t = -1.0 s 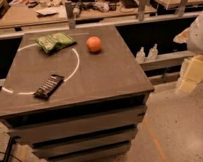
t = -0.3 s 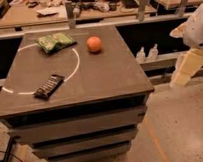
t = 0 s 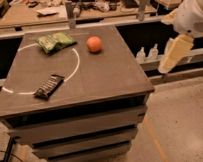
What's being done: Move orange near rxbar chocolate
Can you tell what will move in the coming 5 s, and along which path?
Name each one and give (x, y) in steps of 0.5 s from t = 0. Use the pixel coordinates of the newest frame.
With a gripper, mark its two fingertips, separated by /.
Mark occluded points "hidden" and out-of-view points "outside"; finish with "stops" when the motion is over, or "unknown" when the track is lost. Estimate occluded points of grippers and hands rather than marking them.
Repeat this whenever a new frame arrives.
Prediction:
orange: (94, 44) (94, 44) (94, 44) (94, 44) (94, 44) (94, 44) (94, 44) (93, 45) (91, 47) (94, 45) (95, 44)
robot gripper: (162, 71)/(162, 21) (147, 51)/(150, 5) (132, 43)/(138, 3) (117, 42)/(125, 8) (101, 40)/(112, 13) (95, 47)/(105, 19) (88, 54)/(98, 26) (87, 56)/(93, 35) (88, 55)/(89, 42) (91, 54)/(92, 40) (93, 53)/(94, 38)

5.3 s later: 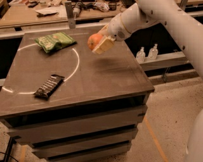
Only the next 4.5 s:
orange: (96, 42) (82, 52) (62, 66) (63, 71) (65, 75) (66, 78) (66, 79) (64, 81) (67, 84) (65, 85)
robot gripper: (95, 52)/(95, 36) (81, 62)/(79, 45) (65, 78)/(58, 58) (65, 83)/(58, 63) (68, 86)/(59, 66) (69, 89)/(60, 69) (69, 90)/(59, 70) (73, 95)/(59, 64) (78, 99)/(59, 58) (86, 97)/(68, 53)

